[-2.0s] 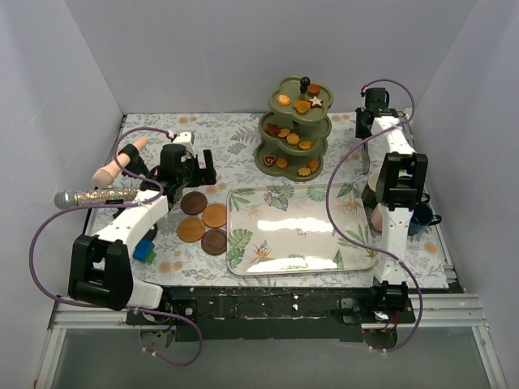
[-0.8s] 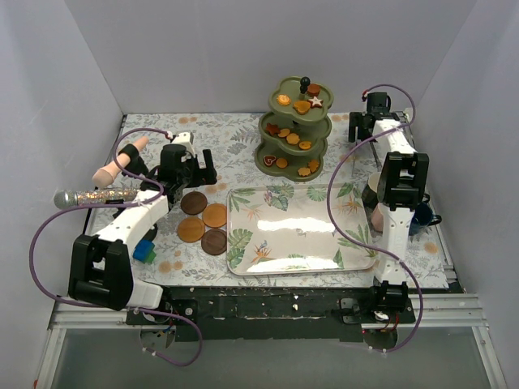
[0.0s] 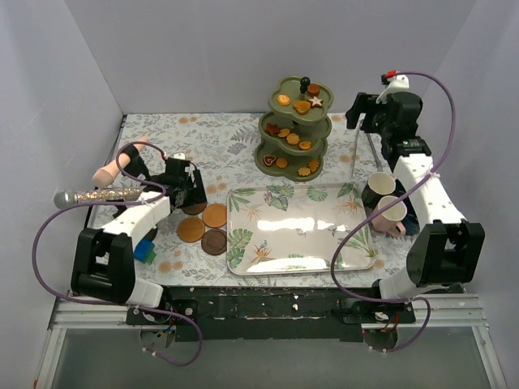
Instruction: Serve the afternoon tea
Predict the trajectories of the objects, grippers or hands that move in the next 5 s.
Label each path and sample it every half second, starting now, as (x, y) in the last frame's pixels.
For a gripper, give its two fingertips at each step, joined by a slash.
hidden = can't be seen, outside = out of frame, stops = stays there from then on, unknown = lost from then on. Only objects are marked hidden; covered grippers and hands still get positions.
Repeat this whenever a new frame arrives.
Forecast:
dark brown wooden coaster: (194, 203) (194, 203) (196, 197) (201, 179) (206, 157) (211, 138) (212, 134) stops
left gripper: (186, 173)/(197, 170) (188, 179)/(199, 178) (190, 176)/(200, 174) (196, 160)/(205, 158) (203, 140)/(212, 139) (209, 123)/(219, 122) (211, 122)/(223, 122) (203, 140)/(216, 139) (202, 169)/(216, 168) (212, 185)/(225, 186) (214, 189)/(227, 191)
right gripper: (349, 127)/(364, 131) (338, 154)/(355, 157) (340, 165)/(358, 167) (338, 173)/(356, 175) (336, 175)/(354, 177) (335, 175)/(353, 177) (335, 176)/(353, 178) (335, 179)/(352, 181) (336, 185)/(354, 186) stops

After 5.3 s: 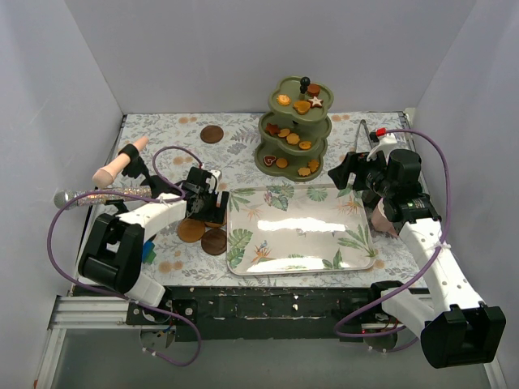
light orange wooden coaster: (215, 215) (214, 215) (210, 210) (202, 202) (197, 198) (196, 197) (200, 187) (207, 171) (216, 155) (223, 149) (225, 149)
left gripper: (213, 190)/(225, 192) (217, 190)/(229, 193) (218, 186)/(228, 188) (214, 171)/(222, 171) (206, 168)/(216, 167) (196, 177)/(209, 176) (201, 169)/(212, 168) (207, 152)/(217, 152) (216, 137)/(225, 137) (225, 132)/(234, 132) (228, 132)/(240, 132)

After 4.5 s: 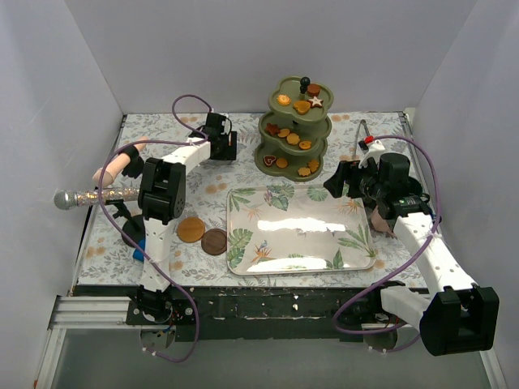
light orange wooden coaster: (191, 229) (191, 229) (191, 229) (191, 229) (191, 229) (191, 228) (198, 206) (204, 186) (204, 172) (204, 164) (204, 162)
left gripper: (225, 131)/(234, 131) (228, 132)/(240, 132) (207, 156)/(219, 153) (188, 186)/(201, 180) (186, 200)/(197, 194) (189, 200)/(198, 195) (198, 182)/(206, 179) (206, 163)/(214, 160) (205, 151)/(214, 149) (202, 145)/(212, 144) (199, 148)/(209, 146)

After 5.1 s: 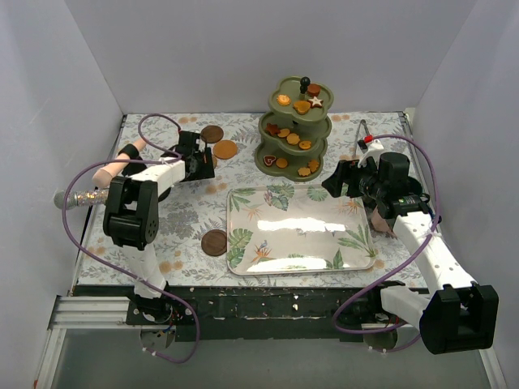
light orange wooden coaster: (204, 162) (204, 161) (203, 157) (201, 153) stops
dark brown wooden coaster: (214, 242) (214, 242) (214, 242) (214, 242) (214, 242) (214, 242) (214, 242) (214, 242) (213, 239) (209, 219) (206, 208)
left gripper: (199, 148)/(208, 147) (194, 149)/(203, 148) (192, 142)/(200, 140) (190, 143)/(199, 141) (187, 151)/(198, 149) (185, 160)/(197, 157) (192, 180)/(205, 177) (196, 204)/(207, 199) (195, 209)/(204, 204) (195, 192)/(203, 188) (195, 185)/(204, 182)

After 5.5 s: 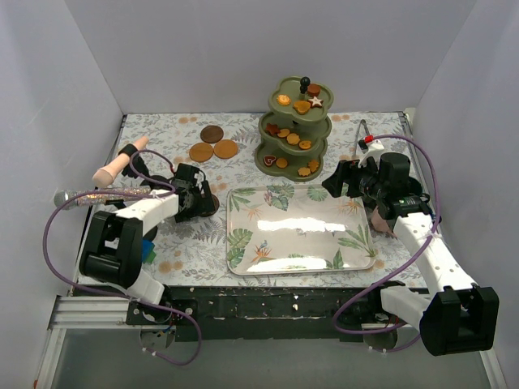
dark brown wooden coaster: (206, 204) (206, 203) (211, 186) (215, 175) (216, 171) (214, 169) stops
left gripper: (195, 184)/(206, 181) (205, 181)/(216, 180) (213, 165)/(222, 164) (217, 155)/(226, 155) (218, 152)/(227, 151) (215, 150)/(224, 149) (215, 148)/(224, 147) (215, 147)/(227, 146) (210, 129)/(224, 128) (190, 136)/(204, 133) (187, 132)/(200, 128)
right gripper: (332, 197)/(349, 198) (332, 197)/(349, 198) (332, 199)/(349, 199) (332, 199)/(349, 199) (332, 199)/(349, 199) (332, 199)/(349, 199) (332, 199)/(349, 200) (332, 199)/(349, 200) (359, 179)/(374, 181) (381, 183)/(392, 185) (383, 186)/(393, 188)

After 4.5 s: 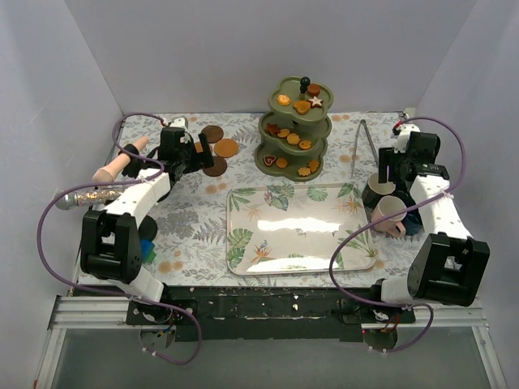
black mug with cream interior: (378, 190) (378, 190) (375, 187) (373, 169) (343, 175) (285, 201) (275, 200) (270, 198) (251, 175) (219, 134) (212, 132)
pink mug: (388, 216) (388, 216) (388, 236) (392, 254) (393, 256) stops
left gripper: (189, 136)/(203, 133) (187, 132)/(200, 128) (187, 132)/(200, 128) (190, 132)/(204, 128) (204, 143)/(217, 138) (226, 167)/(239, 160) (237, 175)/(247, 172) (249, 180)/(255, 180) (240, 164)/(244, 166) (208, 130)/(213, 132) (201, 127)/(205, 129)
right gripper: (382, 183)/(393, 185) (384, 186)/(392, 188) (385, 182)/(390, 184) (385, 167)/(390, 169) (355, 174)/(359, 177) (294, 198)/(298, 202) (283, 197)/(287, 202) (278, 197)/(281, 203) (282, 193)/(289, 199) (293, 191)/(307, 194) (288, 198)/(301, 200)

